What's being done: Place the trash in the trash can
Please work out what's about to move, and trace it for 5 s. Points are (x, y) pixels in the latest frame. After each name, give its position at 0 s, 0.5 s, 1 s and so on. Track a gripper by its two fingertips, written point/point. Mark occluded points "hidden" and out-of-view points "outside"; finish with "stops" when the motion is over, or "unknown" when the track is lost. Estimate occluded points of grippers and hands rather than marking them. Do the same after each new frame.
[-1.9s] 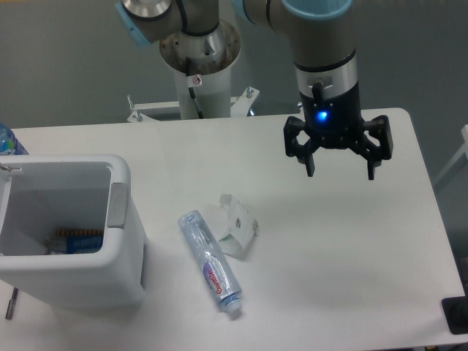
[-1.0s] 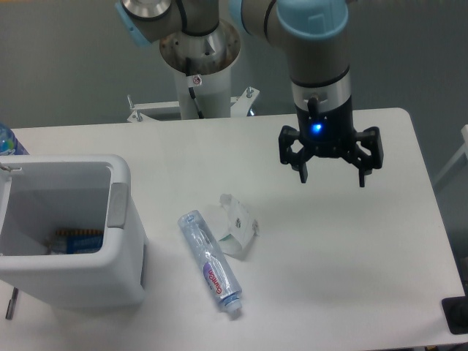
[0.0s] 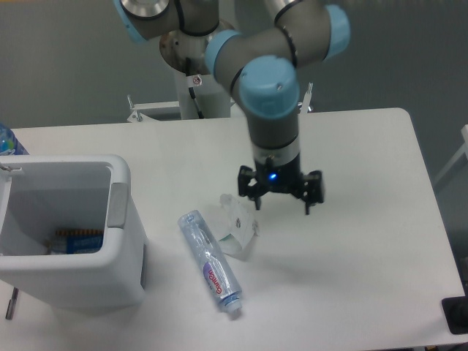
crumpled white wrapper: (238, 226) (238, 226) (238, 226) (237, 224) (240, 218) (253, 219) (260, 225) (256, 229) (208, 222) (149, 215) (120, 222)
gripper: (308, 209)/(262, 205) (267, 227)/(226, 217) (249, 232)/(212, 220) (247, 234)/(220, 225) (240, 232)/(234, 230) (261, 223)/(261, 223) (279, 227)/(279, 227) (281, 238)/(281, 238) (236, 219)/(236, 219) (148, 202)/(148, 202) (82, 201)/(81, 201)

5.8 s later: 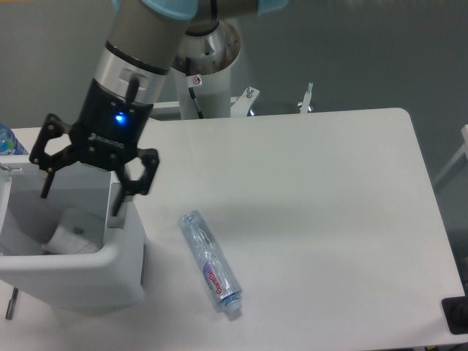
gripper: (110, 210)/(44, 192) (203, 217)/(144, 221) (261, 246)/(210, 260) (271, 280)/(225, 293) (271, 294)/(227, 308) (272, 303)/(232, 319) (265, 304)/(226, 319) (258, 306)/(226, 318) (251, 307)/(229, 315) (245, 308)/(232, 312) (245, 309)/(234, 312)

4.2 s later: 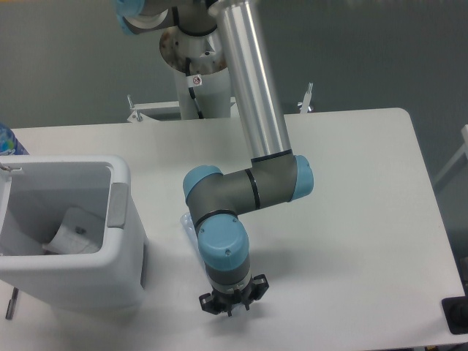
clear plastic bottle: (213, 261) (214, 261) (217, 260) (227, 259) (234, 260) (235, 265) (228, 261) (212, 244) (192, 220) (153, 199) (92, 190)
gripper: (247, 307)/(230, 313) (245, 308)/(232, 313) (245, 308)/(234, 311) (253, 310)/(241, 313) (257, 304)/(249, 306) (258, 303)/(250, 305) (266, 291)/(257, 293) (247, 261)/(237, 261) (226, 227)/(215, 227) (196, 198)/(183, 197) (96, 193)/(79, 189)

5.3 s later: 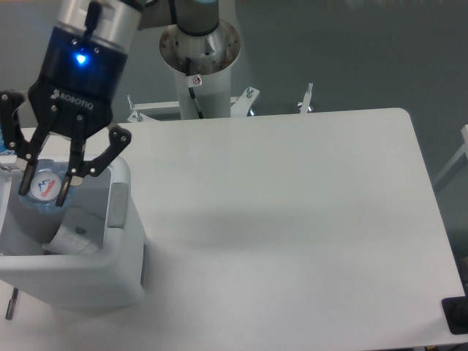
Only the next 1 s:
clear plastic bottle: (46, 187) (77, 240) (80, 246)
gripper: (47, 199)/(27, 193) (83, 205)/(8, 182) (178, 215)/(110, 207)

